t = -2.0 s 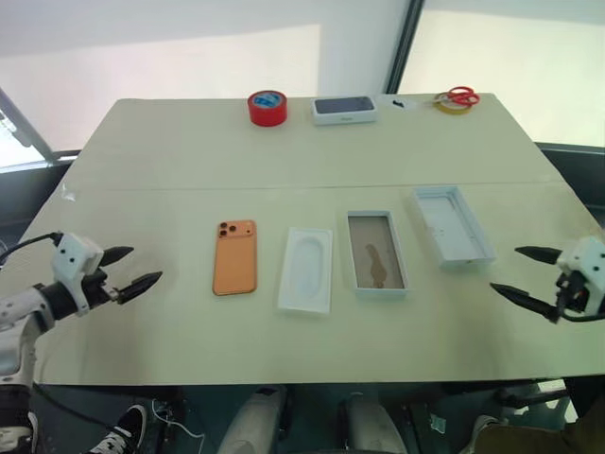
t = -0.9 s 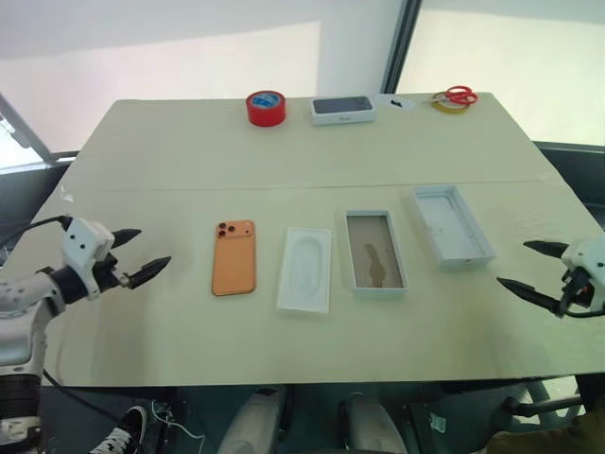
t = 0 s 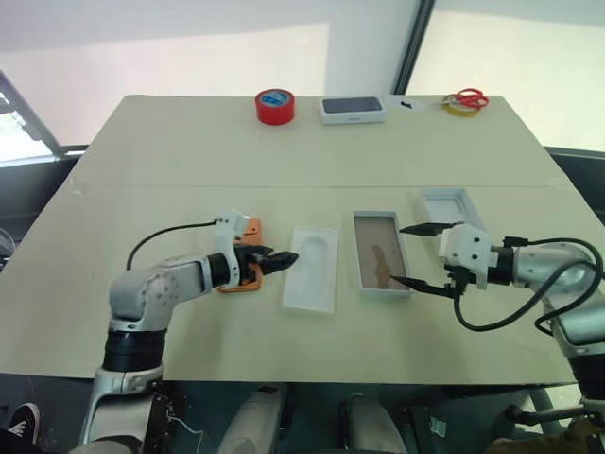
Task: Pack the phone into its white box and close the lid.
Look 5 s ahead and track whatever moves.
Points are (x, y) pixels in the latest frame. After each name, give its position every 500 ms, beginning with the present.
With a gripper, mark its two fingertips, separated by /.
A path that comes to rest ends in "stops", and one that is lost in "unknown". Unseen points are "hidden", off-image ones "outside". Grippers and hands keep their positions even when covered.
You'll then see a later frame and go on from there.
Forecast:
white insert tray: (306, 270) (306, 270) (316, 267) (310, 252) (309, 233) (310, 219) (322, 228) (333, 239) (330, 244) stops
white box base with brown interior: (376, 253) (376, 253) (376, 253) (369, 252) (350, 249) (335, 247) (335, 247) (333, 247) (330, 248) stops
left gripper: (274, 250)/(299, 255) (308, 263)/(317, 263) (299, 267)/(304, 266) (289, 253)/(294, 252) (287, 234)/(292, 233) (287, 221)/(292, 219) (301, 228)/(306, 226) (312, 232)/(317, 230) (283, 235)/(293, 238) (220, 249)/(235, 264) (197, 253)/(205, 251)
right gripper: (399, 231)/(390, 276) (399, 231)/(390, 276) (388, 242)/(382, 289) (362, 263)/(363, 305) (344, 267)/(344, 295) (331, 259)/(328, 290) (376, 250)/(372, 280) (379, 243)/(373, 271) (357, 236)/(352, 254) (325, 248)/(325, 251) (296, 228)/(296, 231)

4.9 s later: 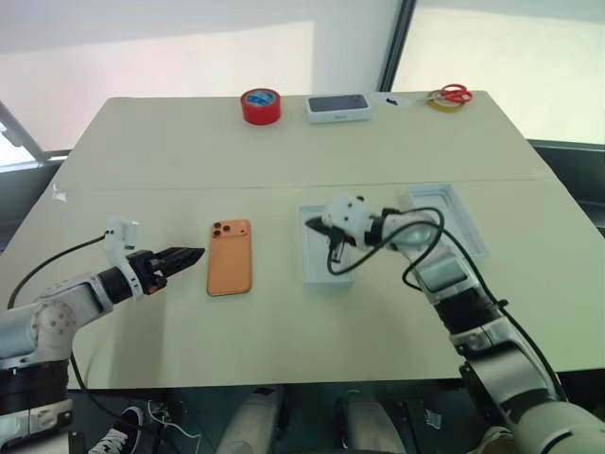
orange phone: (234, 257) (234, 257) (234, 257) (241, 255) (243, 253) (240, 252) (240, 249) (234, 232) (240, 232) (245, 233) (258, 228)
left gripper: (197, 252)/(205, 250) (198, 257)/(204, 254) (219, 258)/(227, 253) (226, 256)/(233, 252) (237, 256)/(246, 252) (245, 255)/(254, 250) (241, 257)/(247, 254) (237, 238)/(242, 236) (243, 239)/(248, 236) (248, 240)/(253, 237) (261, 235)/(267, 232)
right gripper: (305, 221)/(305, 224) (257, 253)/(257, 256) (256, 253)/(256, 255) (262, 251)/(262, 253) (265, 251)/(265, 253) (261, 252)/(261, 254) (261, 252)/(261, 254) (294, 246)/(298, 295) (307, 261)/(309, 292) (320, 276)/(321, 288) (317, 282)/(317, 287)

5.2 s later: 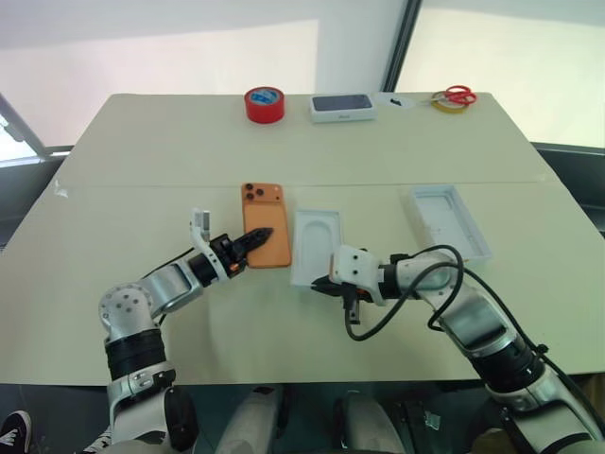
orange phone: (266, 225) (275, 222) (300, 237) (311, 249) (315, 250) (326, 253) (336, 258) (341, 259) (337, 259) (322, 258) (324, 258)
white box base with brown interior: (317, 252) (317, 260) (322, 261) stops
left gripper: (268, 232)/(274, 229) (278, 230)/(283, 227) (302, 244)/(307, 241) (312, 257)/(318, 254) (316, 257)/(323, 252) (323, 254)/(335, 245) (310, 253)/(321, 248) (286, 248)/(297, 248) (261, 240)/(280, 257) (261, 243)/(277, 256) (274, 252)/(278, 256)
right gripper: (311, 283)/(311, 288) (308, 273)/(308, 314) (373, 234)/(366, 267) (373, 233)/(366, 268) (369, 229)/(362, 274) (367, 231)/(360, 275) (368, 227)/(361, 264) (372, 231)/(365, 254) (371, 269)/(372, 272) (354, 272)/(354, 275) (359, 257)/(359, 259)

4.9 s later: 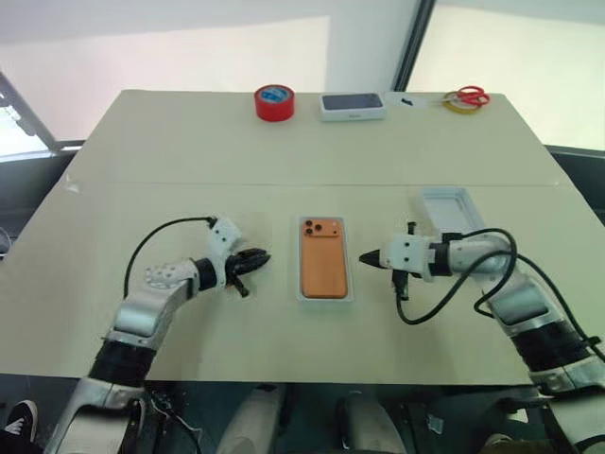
orange phone: (322, 258) (332, 258) (359, 256) (384, 255) (386, 253) (380, 252) stops
white box base with brown interior: (322, 261) (332, 261) (360, 258) (385, 257) (387, 256) (380, 255) stops
white box lid with orange phone picture: (452, 226) (460, 230) (466, 233) (466, 233) (463, 230) (457, 227) (454, 224) (454, 224) (449, 219) (367, 171) (323, 226)
left gripper: (267, 252)/(271, 255) (304, 253)/(306, 256) (331, 250)/(333, 253) (355, 251)/(356, 253) (336, 239)/(340, 252) (297, 220)/(305, 250) (272, 208)/(284, 250) (268, 207)/(280, 250) (269, 209)/(281, 245) (276, 220)/(279, 229) (288, 232)/(289, 234)
right gripper: (359, 257)/(359, 259) (357, 256)/(357, 260) (384, 255)/(384, 259) (409, 253)/(409, 257) (416, 248)/(414, 251) (419, 239)/(413, 243) (418, 237)/(409, 241) (422, 239)/(413, 243) (426, 234)/(422, 238) (358, 199)/(353, 199) (325, 253)/(320, 253)

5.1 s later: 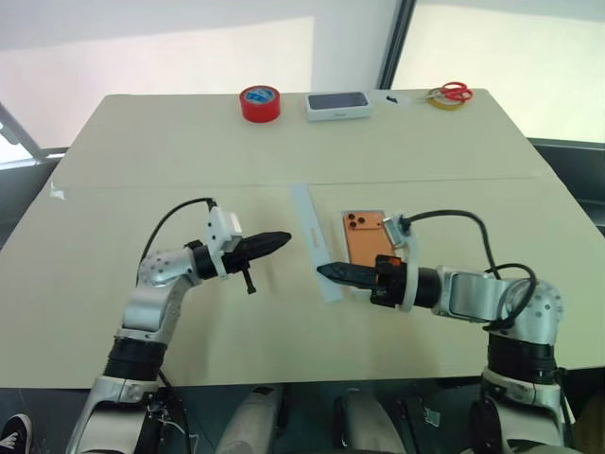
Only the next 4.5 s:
white box lid with orange phone picture: (317, 243) (320, 235) (331, 240) (357, 244) (368, 248) (372, 248) (377, 249) (382, 251) stops
left gripper: (290, 235)/(292, 236) (309, 246)/(311, 249) (320, 246)/(321, 249) (336, 250)/(337, 253) (327, 253)/(329, 255) (327, 255)/(330, 257) (338, 255)/(341, 257) (351, 253)/(353, 256) (354, 244)/(356, 247) (364, 242)/(367, 248)
right gripper: (321, 269)/(317, 269) (321, 252)/(315, 251) (329, 247)/(320, 241) (386, 231)/(378, 227) (409, 227)/(406, 227) (411, 232)/(410, 235) (414, 233)/(413, 236) (402, 224)/(401, 227) (397, 248)/(395, 251) (398, 253)/(396, 256)

